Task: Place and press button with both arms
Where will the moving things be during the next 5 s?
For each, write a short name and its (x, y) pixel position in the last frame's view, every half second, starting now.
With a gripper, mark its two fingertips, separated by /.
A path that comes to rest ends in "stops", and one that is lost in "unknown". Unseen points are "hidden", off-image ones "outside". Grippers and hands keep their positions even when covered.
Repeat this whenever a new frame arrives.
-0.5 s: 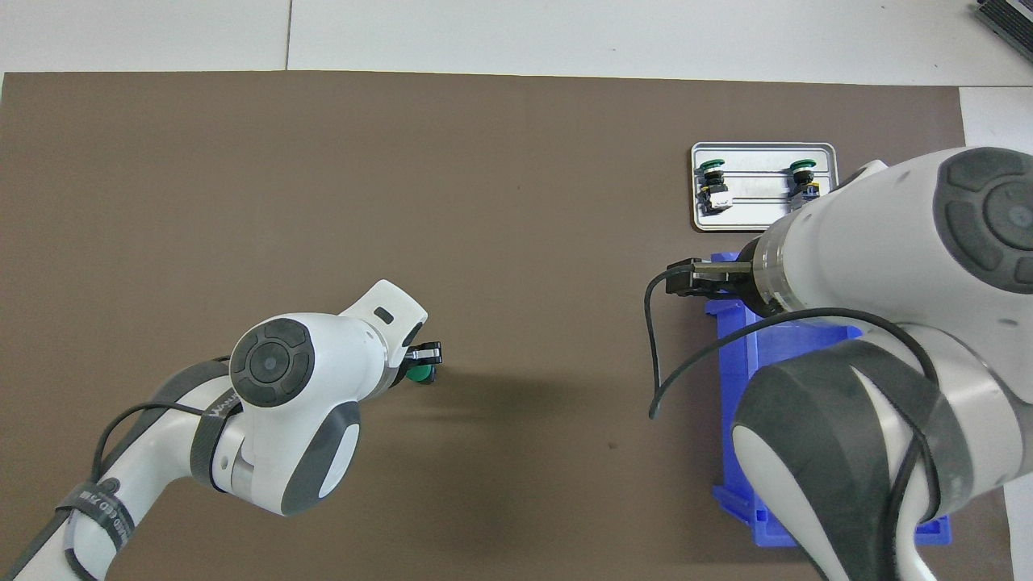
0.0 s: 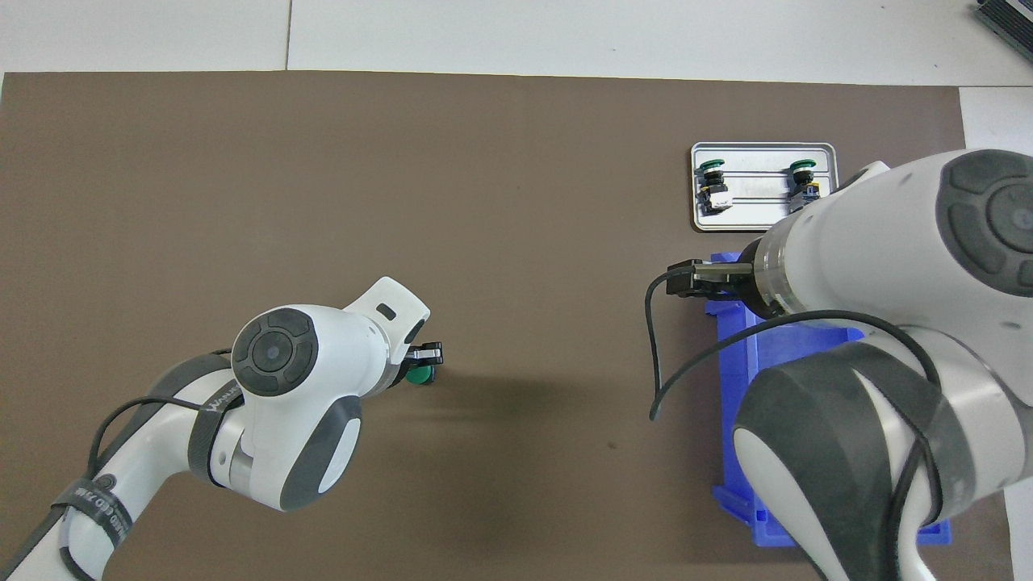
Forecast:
robot's left gripper: (415, 356)/(414, 356) (407, 343)/(407, 343) (305, 284)/(298, 285) (164, 282)/(137, 283) (115, 250)/(35, 256) (114, 250)/(20, 257) (114, 262)/(20, 269) (105, 267)/(8, 273) stops
robot's right gripper: (765, 294)/(686, 288) (757, 296)/(678, 290) (679, 300)/(604, 293) (533, 317)/(464, 304) (441, 344)/(380, 333) (431, 346)/(375, 339) (444, 363)/(391, 360) (450, 370)/(398, 369) (440, 370)/(409, 369) (439, 362)/(412, 361) (516, 336)/(486, 332)

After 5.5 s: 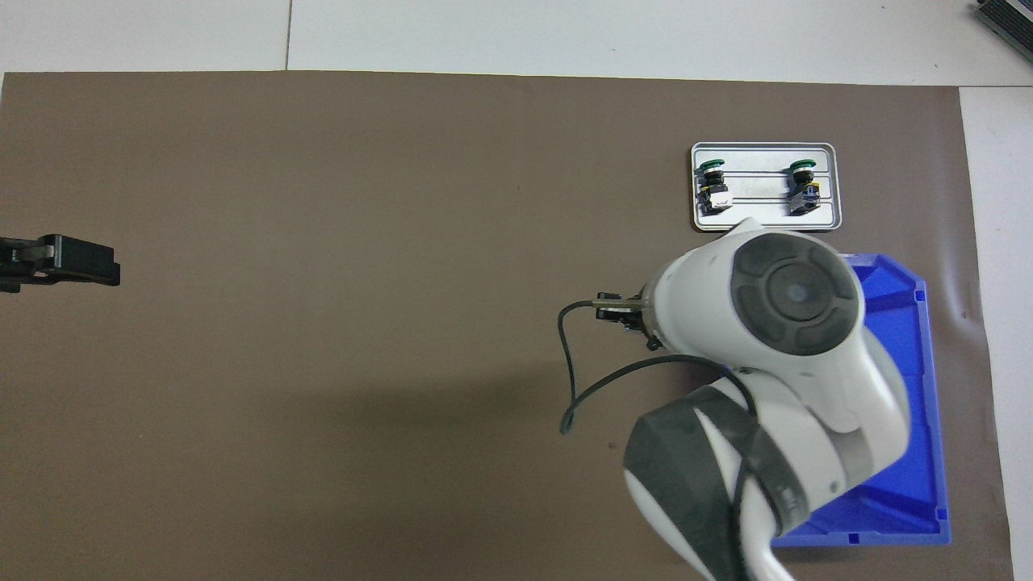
robot's right gripper: (658, 318)/(625, 314) (771, 302)/(741, 303) (826, 321)/(799, 322) (804, 326)/(779, 326) (801, 305)/(777, 304) (813, 303)/(786, 303) (827, 299)/(785, 299) (875, 273)/(810, 270) (947, 247)/(867, 239) (968, 259)/(879, 253) (969, 271)/(879, 265)

